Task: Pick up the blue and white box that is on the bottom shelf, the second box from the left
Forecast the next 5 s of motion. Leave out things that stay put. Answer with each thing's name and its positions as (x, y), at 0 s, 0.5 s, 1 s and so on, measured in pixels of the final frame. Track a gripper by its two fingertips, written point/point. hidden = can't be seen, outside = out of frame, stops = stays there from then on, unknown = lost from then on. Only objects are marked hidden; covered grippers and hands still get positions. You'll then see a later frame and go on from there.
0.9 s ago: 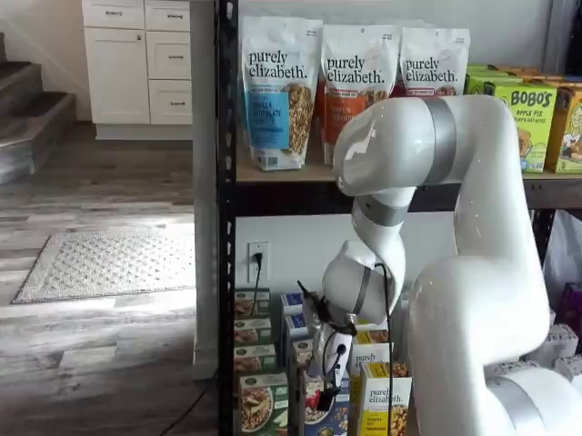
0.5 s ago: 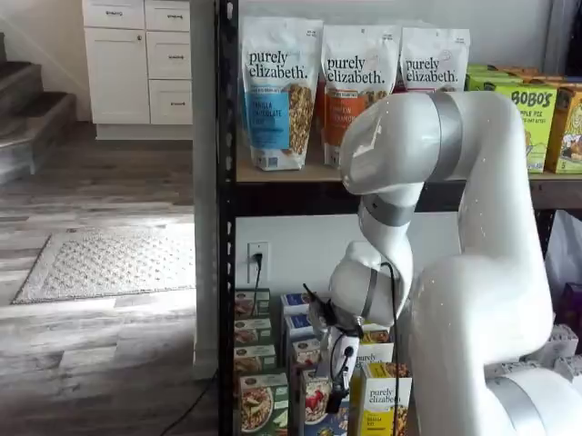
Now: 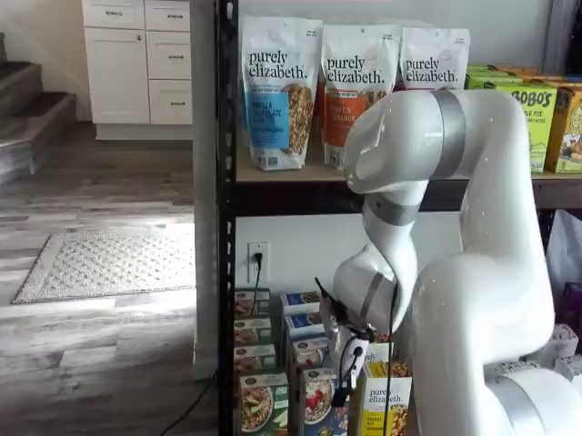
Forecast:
robot gripper: (337, 407)/(337, 391) (337, 400)/(339, 385) (338, 398)/(339, 383) (338, 396)/(339, 381) (338, 394)/(339, 380) (338, 396)/(338, 381) (334, 399)/(334, 384) (329, 401)/(329, 386) (326, 400)/(326, 384) (326, 396)/(326, 381) (329, 394)/(328, 379)

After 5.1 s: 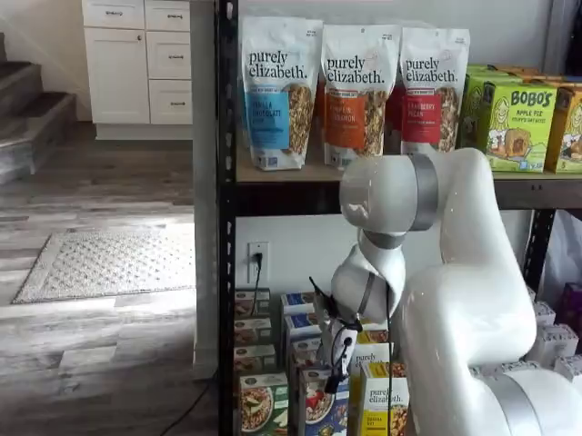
blue and white oatmeal box: (324, 408) (324, 408) (324, 409) (325, 411) (326, 413) (327, 413) (327, 414) (328, 415) (331, 421) (337, 430) (346, 432)
robot gripper: (330, 393)/(328, 379) (333, 397)/(330, 382) (334, 402)/(330, 388) (332, 404)/(330, 394) (332, 405)/(330, 398) (332, 406)/(330, 399) (333, 407)/(331, 399) (334, 408)/(332, 401) (336, 413)/(334, 406) (341, 423)/(339, 416) (350, 425)/(348, 418)

